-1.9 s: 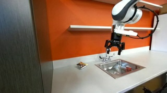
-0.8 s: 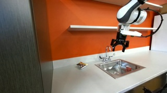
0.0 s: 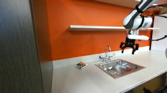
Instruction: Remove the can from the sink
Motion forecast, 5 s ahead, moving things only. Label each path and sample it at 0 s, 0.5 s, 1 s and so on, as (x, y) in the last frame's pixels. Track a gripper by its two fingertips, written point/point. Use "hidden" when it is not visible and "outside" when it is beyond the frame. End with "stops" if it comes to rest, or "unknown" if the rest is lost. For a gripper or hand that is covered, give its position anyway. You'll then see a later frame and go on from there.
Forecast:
gripper: (132, 54)/(123, 53) (135, 57)/(125, 56) (135, 60)/(126, 59) (135, 60)/(126, 59) (136, 62)/(126, 61) (135, 62)/(126, 62) (135, 63)/(126, 63) (135, 66)/(126, 65) (134, 68)/(126, 67) (133, 69)/(125, 68) (133, 69)/(125, 68)

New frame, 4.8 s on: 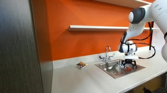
red soda can: (128, 70) (128, 70) (128, 70) (128, 70) (128, 70) (128, 70) (128, 69) (128, 66) (128, 63) (128, 60) (126, 59)
gripper: (133, 69)/(125, 68) (133, 69)/(125, 68) (133, 69)/(125, 69) (133, 69)/(125, 69) (132, 70)/(126, 70) (132, 70)/(126, 70) (131, 69)/(126, 68) (131, 65)/(126, 65) (131, 62)/(126, 62) (131, 59)/(125, 59) (130, 57)/(124, 58)

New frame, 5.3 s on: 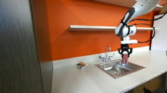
red soda can: (125, 59) (121, 61) (117, 63) (113, 65) (109, 68) (105, 70) (103, 71) (102, 71) stops
gripper: (128, 57)/(123, 58) (125, 59)/(120, 59) (120, 61)/(115, 62) (116, 63)/(111, 64) (111, 66)/(107, 67) (107, 67)/(102, 69) (105, 68)/(100, 70) (104, 69)/(99, 70) stops

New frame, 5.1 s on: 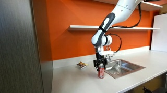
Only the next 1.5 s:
gripper: (104, 69)/(98, 71) (104, 67)/(98, 69) (104, 63)/(97, 65) (106, 59)/(99, 60)

